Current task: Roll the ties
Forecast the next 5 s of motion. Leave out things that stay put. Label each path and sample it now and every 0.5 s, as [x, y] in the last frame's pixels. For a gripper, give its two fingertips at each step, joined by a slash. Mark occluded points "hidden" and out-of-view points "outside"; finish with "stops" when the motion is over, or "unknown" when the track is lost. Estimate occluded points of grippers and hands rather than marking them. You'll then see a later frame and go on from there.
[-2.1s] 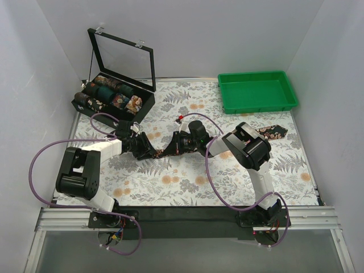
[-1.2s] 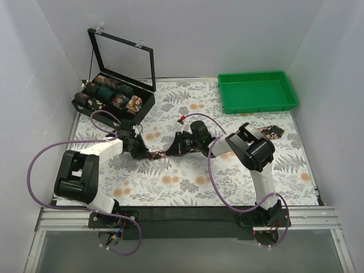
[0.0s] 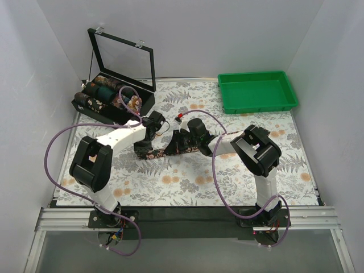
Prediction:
robot's left gripper: [137, 154]/[139, 154] [139, 150]/[142, 150] [142, 150]/[144, 150] [135, 150]/[138, 150] [136, 151]/[138, 152] [140, 150]/[143, 151] [146, 150]/[149, 151] [152, 148]/[156, 150] [154, 149]/[159, 150] [153, 149]/[159, 151] [155, 149]/[162, 150]
robot's right gripper: [164, 151]/[165, 150] [173, 151]/[174, 151] [178, 145]/[179, 145] [179, 149]/[181, 148] [183, 146]/[184, 145] [196, 142]/[198, 142] [201, 140]/[202, 140] stops

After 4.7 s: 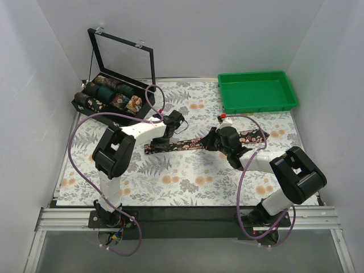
dark floral tie: [213, 142] [217, 141] [219, 140] [220, 140] stops
robot's left gripper: [154, 150]/[160, 151] [157, 148]/[166, 148] [160, 146]/[172, 146] [163, 146]/[175, 145] [164, 142]/[178, 142] [159, 136]/[175, 134] [142, 147]/[156, 141] [147, 146]/[159, 140] [147, 150]/[158, 145] [151, 152]/[159, 146] [155, 155]/[162, 148]
robot's right gripper: [200, 140]/[202, 140] [199, 140]/[201, 140] [198, 141]/[200, 141] [198, 141]/[199, 141] [197, 142]/[199, 142] [190, 138]/[192, 138] [172, 136]/[173, 136] [158, 138]/[160, 138] [160, 144]/[161, 144] [163, 145]/[164, 145] [163, 145]/[164, 144]

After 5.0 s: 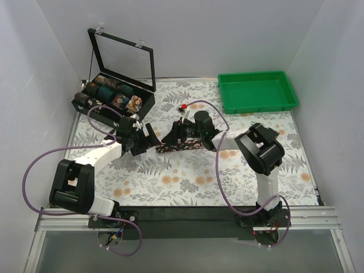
robot's left gripper: [146, 151]/[161, 144] [150, 137]/[167, 143] [157, 136]/[169, 149] [160, 144]/[168, 154] [164, 147]/[168, 153] [160, 142]/[169, 155] [154, 143]/[164, 157] [155, 145]/[162, 155] [158, 148]/[162, 154] [154, 145]/[163, 157] [148, 131]/[167, 139]
robot's right gripper: [162, 140]/[167, 136] [186, 139]/[201, 128] [207, 152]/[223, 140] [209, 153]/[227, 141] [211, 152]/[228, 140] [210, 155]/[227, 143] [205, 158]/[220, 146] [205, 158]/[220, 146] [204, 158]/[219, 146] [202, 158]/[216, 147] [187, 145]/[200, 139]

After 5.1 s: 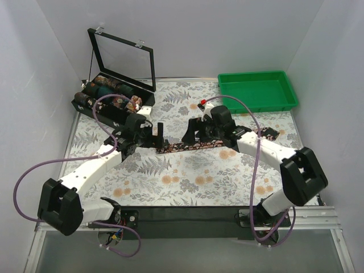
dark floral tie: [222, 141] [222, 141] [222, 141] [222, 141] [222, 141] [222, 141] [222, 141] [222, 141] [221, 141] [213, 141] [206, 142]
robot's left gripper: [143, 139]/[164, 140] [137, 152]/[157, 147] [137, 152]/[157, 146] [139, 154]/[159, 148] [146, 157]/[162, 152] [152, 154]/[165, 148] [160, 151]/[170, 145] [162, 151]/[170, 145] [163, 151]/[165, 149] [156, 154]/[158, 153] [145, 155]/[147, 154]
robot's right gripper: [182, 139]/[195, 136] [168, 136]/[178, 135] [162, 139]/[169, 139] [168, 145]/[171, 145] [170, 147]/[172, 147] [172, 146]/[173, 146] [172, 146]/[174, 146] [170, 147]/[172, 147] [170, 147]/[171, 147] [182, 138]/[190, 136] [206, 146]/[215, 143]

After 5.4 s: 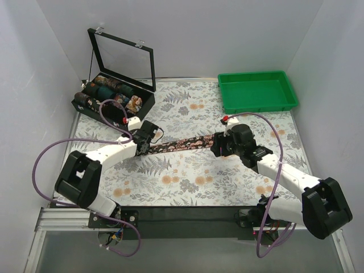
dark floral tie: [200, 142] [200, 142] [200, 142] [201, 142] [203, 142] [205, 142] [206, 141] [208, 141] [208, 141] [210, 142] [212, 142]
robot's left gripper: [138, 150]/[141, 149] [139, 146]/[141, 146] [144, 147]/[148, 147] [148, 145]/[152, 146] [151, 143]/[156, 145] [155, 143]/[160, 145] [158, 142]/[166, 146] [164, 144]/[170, 146] [165, 144]/[170, 148] [168, 140]/[178, 145] [161, 141]/[175, 142]
robot's right gripper: [211, 148]/[220, 145] [214, 148]/[223, 145] [215, 149]/[224, 147] [215, 149]/[224, 147] [216, 150]/[227, 148] [220, 147]/[236, 144] [221, 148]/[238, 145] [223, 146]/[241, 143] [223, 146]/[241, 143] [223, 144]/[241, 142] [206, 141]/[220, 139]

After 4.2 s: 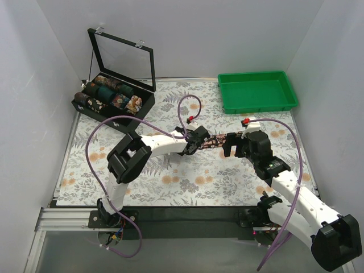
robot's left gripper: [166, 143]/[173, 148] [170, 141]/[181, 146] [143, 141]/[157, 138] [145, 145]/[157, 141] [151, 152]/[161, 146] [154, 153]/[164, 146] [157, 152]/[166, 146] [158, 151]/[167, 144] [160, 149]/[166, 145] [160, 149]/[163, 147] [143, 147]/[147, 145]
robot's right gripper: [224, 145]/[242, 142] [219, 142]/[236, 139] [193, 139]/[204, 137] [173, 136]/[181, 136] [170, 138]/[174, 139] [170, 142]/[173, 142] [169, 143]/[172, 143] [169, 143]/[172, 144] [169, 144]/[172, 144] [171, 141]/[178, 141] [197, 134]/[215, 130]

